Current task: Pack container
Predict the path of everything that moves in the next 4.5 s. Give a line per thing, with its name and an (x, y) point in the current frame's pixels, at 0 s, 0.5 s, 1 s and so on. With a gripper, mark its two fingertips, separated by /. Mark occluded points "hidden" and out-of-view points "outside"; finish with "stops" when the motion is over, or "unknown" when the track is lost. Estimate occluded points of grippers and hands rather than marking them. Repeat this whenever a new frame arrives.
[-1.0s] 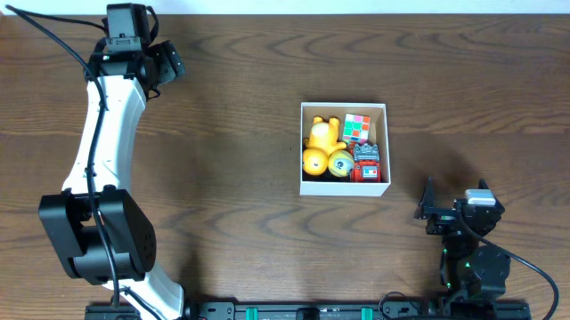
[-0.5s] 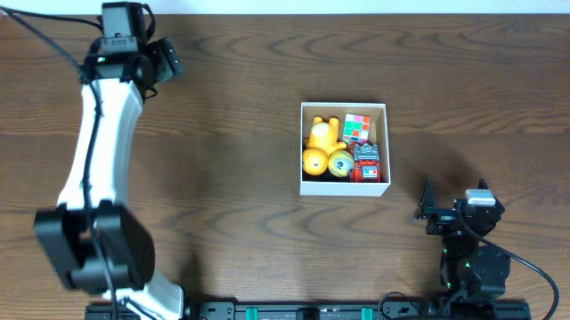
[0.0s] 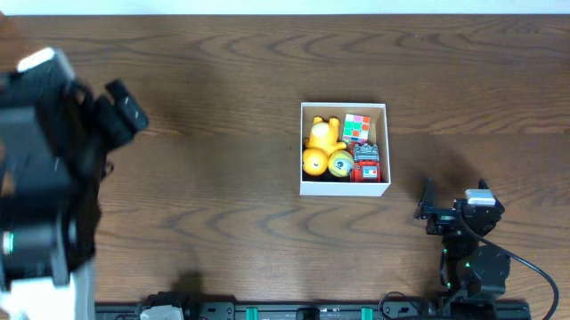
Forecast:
robot's left gripper: (64, 121)/(122, 92) (81, 161)/(131, 136) (111, 181)/(154, 161) (112, 185)/(155, 167) (122, 187)/(164, 170) (128, 190)/(171, 175) stops

